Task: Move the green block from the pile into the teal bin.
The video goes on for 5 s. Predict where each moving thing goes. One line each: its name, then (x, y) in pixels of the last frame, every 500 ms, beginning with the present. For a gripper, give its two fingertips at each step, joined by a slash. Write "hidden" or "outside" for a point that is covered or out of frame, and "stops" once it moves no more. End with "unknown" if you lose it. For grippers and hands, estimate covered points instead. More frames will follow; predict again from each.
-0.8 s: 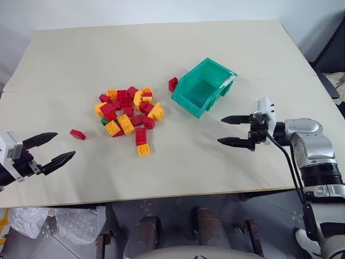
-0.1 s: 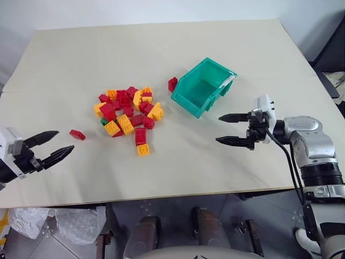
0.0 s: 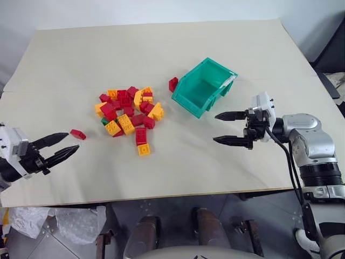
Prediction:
green block: (106, 121) (109, 119) (112, 117) (113, 117) (112, 118) (112, 118) (110, 118) (107, 116) (103, 114) (136, 111) (178, 120)
square yellow block: (112, 128) (114, 127) (116, 127) (143, 144) (157, 153) (157, 154) (156, 154) (155, 154) (154, 154) (158, 153) (160, 153)
long yellow block: (126, 124) (127, 123) (129, 122) (130, 120) (129, 120) (129, 120) (129, 121) (128, 121) (128, 121) (133, 120) hidden
left gripper: (69, 133)/(79, 145) (94, 119)/(100, 126) (119, 104)/(121, 106) (123, 115)/(125, 117) (89, 129)/(95, 132) (57, 133)/(74, 141) (76, 120)/(96, 131) (94, 116)/(107, 124) (107, 109)/(115, 115) (139, 104)/(148, 111) (180, 111)/(190, 123)
right gripper: (215, 117)/(212, 139) (213, 117)/(210, 139) (212, 117)/(208, 139) (210, 113)/(206, 135) (208, 112)/(205, 133) (207, 110)/(206, 131) (206, 109)/(204, 130) (205, 109)/(204, 131) (207, 110)/(205, 131) (220, 105)/(215, 126) (234, 106)/(225, 127)

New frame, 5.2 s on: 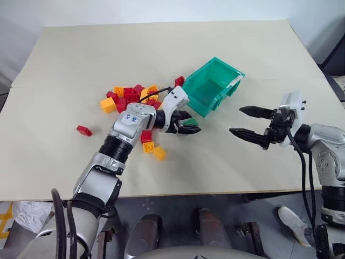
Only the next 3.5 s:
green block: (190, 125) (189, 126) (186, 126) (184, 126) (182, 120) (197, 84) (199, 76) (207, 88)
square yellow block: (160, 153) (158, 153) (156, 153) (155, 154) stops
square red block: hidden (120, 129) (117, 129) (116, 130) (114, 131) stops
left gripper: (191, 116)/(201, 129) (148, 110)/(159, 130) (114, 120)/(126, 142) (95, 128)/(108, 153) (95, 124)/(111, 148) (107, 111)/(123, 134) (101, 113)/(119, 133) (73, 131)/(92, 147)
right gripper: (239, 109)/(229, 129) (245, 116)/(236, 137) (221, 119)/(217, 142) (184, 116)/(185, 137) (182, 113)/(182, 127) (196, 79)/(196, 93) (200, 79)/(199, 95) (208, 113)/(208, 135)

